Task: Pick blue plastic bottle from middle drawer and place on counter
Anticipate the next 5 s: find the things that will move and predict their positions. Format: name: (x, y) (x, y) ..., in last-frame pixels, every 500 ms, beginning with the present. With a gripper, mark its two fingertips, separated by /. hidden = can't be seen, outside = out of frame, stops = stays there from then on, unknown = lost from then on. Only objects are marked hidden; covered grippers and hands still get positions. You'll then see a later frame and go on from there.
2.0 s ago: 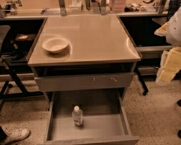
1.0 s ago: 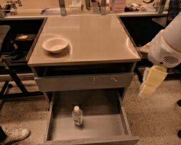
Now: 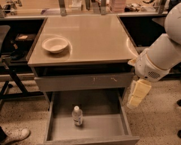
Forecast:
gripper with yellow fingers: (131, 107)/(128, 63) (118, 118)/(119, 74) (107, 124)/(111, 82) (105, 125)/(109, 85) (97, 127)/(104, 90) (90, 127)/(98, 94) (86, 129)/(95, 96) (79, 130)/(88, 100) (76, 130)/(85, 101) (76, 130)/(84, 101) (75, 129)/(83, 101)

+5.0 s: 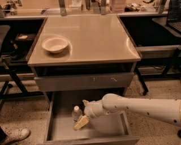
clear plastic bottle with blue label: (77, 116) (77, 116) (77, 116) (77, 116) (77, 116) (77, 117) (78, 120) (80, 117) (82, 113) (82, 112) (82, 109)
gripper with yellow fingers: (75, 129)/(83, 101) (74, 128)/(82, 100) (73, 127)/(80, 100) (71, 126)/(79, 101) (70, 124)/(76, 103) (70, 118)/(74, 106) (71, 117)/(75, 108) (73, 114)/(77, 105) (74, 110)/(79, 102) (74, 109)/(79, 101) (74, 105)/(79, 98)

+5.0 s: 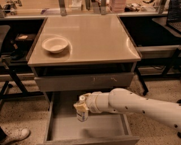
clear plastic bottle with blue label: (82, 109) (85, 98) (86, 95) (89, 89) (93, 80) (96, 70) (99, 60) (103, 47) (104, 37) (104, 28) (101, 28)
gripper with yellow fingers: (74, 105)/(79, 98) (77, 94)/(82, 86) (77, 90)/(83, 82) (80, 84)/(86, 76) (83, 75)/(90, 67) (86, 65)/(93, 56) (89, 54)/(96, 46) (93, 40)/(100, 32) (95, 30)/(102, 22) (96, 22)/(103, 14) (94, 21)/(100, 13)

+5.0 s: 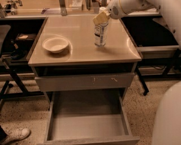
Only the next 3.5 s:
clear plastic bottle with blue label: (101, 28) (99, 31) stops
gripper with yellow fingers: (94, 21)/(100, 13) (92, 23)/(98, 15) (92, 24)/(98, 16) (92, 24)/(98, 16) (91, 25)/(99, 15) (89, 27)/(100, 14) (88, 29)/(102, 12) (87, 23)/(100, 4)

